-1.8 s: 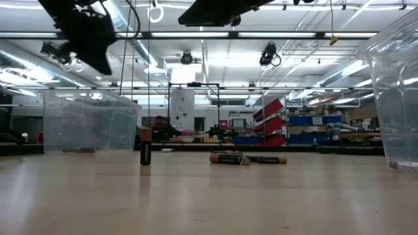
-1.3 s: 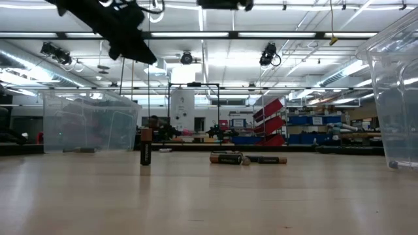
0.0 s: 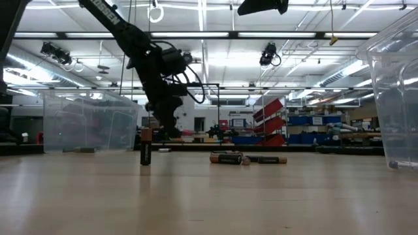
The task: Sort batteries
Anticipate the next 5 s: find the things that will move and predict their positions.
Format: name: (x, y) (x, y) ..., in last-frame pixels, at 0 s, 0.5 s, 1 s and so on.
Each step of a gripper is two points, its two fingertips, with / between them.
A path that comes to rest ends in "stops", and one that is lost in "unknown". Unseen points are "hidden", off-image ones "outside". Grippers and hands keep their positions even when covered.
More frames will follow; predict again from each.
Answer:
silver and black battery: (165, 150) (165, 150) (165, 150) (165, 150) (166, 150) (166, 150) (173, 145) (201, 117) (225, 57) hidden hidden
robot's left gripper: (172, 132)/(172, 132) (165, 134)/(166, 134) (162, 144)/(164, 145) (163, 147)/(166, 148) (164, 152)/(167, 154) (167, 154)/(167, 154) (172, 149)/(172, 149) (200, 116)/(200, 116) (224, 58)/(223, 58) (235, 39)/(235, 39) (236, 26)/(236, 25)
robot's right gripper: (239, 13)/(239, 13) (241, 17)/(241, 17) (242, 19)/(242, 19) (242, 19)/(242, 19) (243, 20)/(243, 20) (243, 20)/(243, 20) (245, 29)/(245, 29) (238, 38)/(238, 38) (236, 23)/(237, 23) (231, 20)/(233, 21) (231, 18)/(232, 19)

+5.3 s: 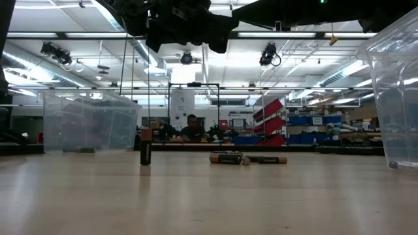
silver and black battery: hidden (371, 158) (358, 159) (349, 160) (341, 161) (344, 161) (351, 159) (364, 160) (325, 118) (272, 65) (220, 12)
robot's left gripper: (236, 19)/(236, 18) (236, 28)/(236, 28) (212, 36)/(212, 36) (172, 36)/(172, 36) (155, 34)/(155, 34) (155, 36)/(155, 36) (155, 35)/(155, 35) (156, 34)/(156, 34) (156, 35)/(156, 35) (165, 43)/(165, 43) (191, 20)/(191, 20)
robot's right gripper: (232, 19)/(232, 19) (233, 25)/(234, 26) (241, 48)/(242, 48) (257, 66)/(257, 66) (290, 121)/(290, 121) (314, 130)/(315, 131) (337, 149)/(338, 146) (357, 168)/(358, 165) (355, 168)/(355, 168) (275, 120)/(275, 120) outside

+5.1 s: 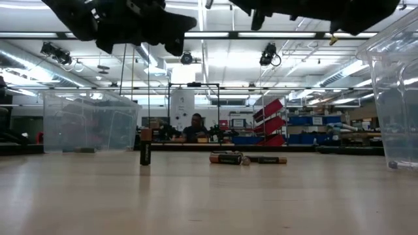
silver and black battery: (210, 2) (204, 0) (205, 1) (206, 2) hidden hidden (211, 39) (210, 54) (211, 42) (212, 39) (212, 38)
robot's left gripper: (195, 21)/(195, 21) (203, 17)/(195, 8) (207, 10)/outside (208, 11)/(204, 0) (213, 14)/(209, 4) (212, 18)/(212, 17) (206, 62)/(206, 62) (210, 59)/(210, 59) (213, 45)/(213, 45) (214, 40)/(214, 40) (215, 34)/(215, 34)
robot's right gripper: outside outside outside outside outside (211, 2)/(212, 4) (214, 19)/(217, 26) (218, 45)/(222, 52) (214, 33)/(218, 39) (213, 28)/(216, 32) (214, 28)/(215, 30)

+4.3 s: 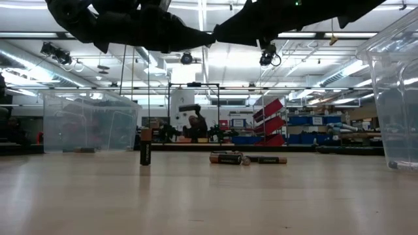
silver and black battery: (212, 40) (212, 38) (212, 38) (172, 151) (143, 151) (114, 151) (114, 151) (114, 151) (114, 151) (114, 151) (123, 152)
black and copper battery: (85, 150) (85, 150) (85, 150) (85, 150) (85, 150) (85, 150) (87, 149) (88, 149) (90, 149) (90, 149) (102, 150)
robot's left gripper: (214, 39)/(214, 39) (214, 36)/(214, 36) (215, 36)/(215, 36) (214, 41)/(214, 40) (183, 74)/(183, 75) (126, 108)/(125, 109) (143, 115)/(149, 116) (148, 114)/(152, 115) (148, 104)/(152, 105) (152, 77)/(155, 79) (127, 107)/(127, 107)
robot's right gripper: (214, 33)/(217, 38) (213, 27)/(216, 30) (215, 30)/(215, 30) (216, 29)/(216, 29) (238, 38)/(238, 38) (236, 58)/(236, 58) (234, 63)/(234, 63) (234, 65)/(234, 65) (234, 66)/(234, 66) (234, 65)/(234, 65) (236, 69)/(236, 69)

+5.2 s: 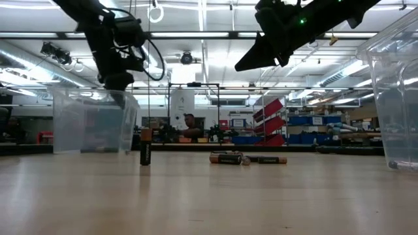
silver and black battery: (127, 152) hidden (182, 151) (205, 151) (225, 151) (240, 151) (256, 151) (268, 151) (279, 151) (289, 151) (298, 151)
black and copper battery: (107, 150) (107, 150) (100, 150) (90, 150) stops
robot's left gripper: (124, 108)/(124, 108) (146, 70)/(146, 70) (151, 110)/(151, 110) (158, 85)/(158, 85) (151, 41)/(151, 41) (129, 28)/(129, 28) (126, 34)/(126, 33) (125, 35)/(125, 35) (126, 43)/(126, 43) (168, 35)/(168, 35) (219, 64)/(219, 64)
robot's right gripper: (236, 69)/(236, 69) (236, 69)/(236, 69) (236, 69)/(236, 69) (228, 65)/(228, 65) (216, 72)/(216, 72) (230, 117)/(230, 117) (244, 137)/(248, 137) (255, 140)/(262, 139) (243, 134)/(249, 135) (251, 64)/(255, 66) (304, 69)/(304, 69)

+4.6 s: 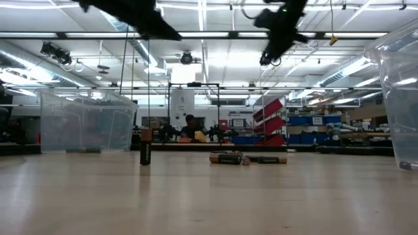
silver and black battery: (291, 151) (300, 151) (304, 151) (307, 151) stops
robot's left gripper: (180, 39)/(180, 39) (223, 70)/(223, 70) (209, 59)/(209, 59) (203, 58)/(203, 58) (256, 64)/(256, 64) (282, 87)/(282, 87) (277, 98)/(277, 98) (247, 59)/(247, 59) (211, 33)/(211, 33) (203, 37)/(203, 37) (202, 38)/(202, 38)
robot's right gripper: (268, 61)/(272, 62) (304, 77)/(304, 77) (309, 121)/(309, 121) (307, 76)/(307, 76) (333, 39)/(333, 39) (332, 41)/(332, 41) (319, 49)/(319, 49) (288, 63)/(288, 63) (270, 79)/(270, 79) (271, 108)/(271, 108) (269, 114)/(269, 114)

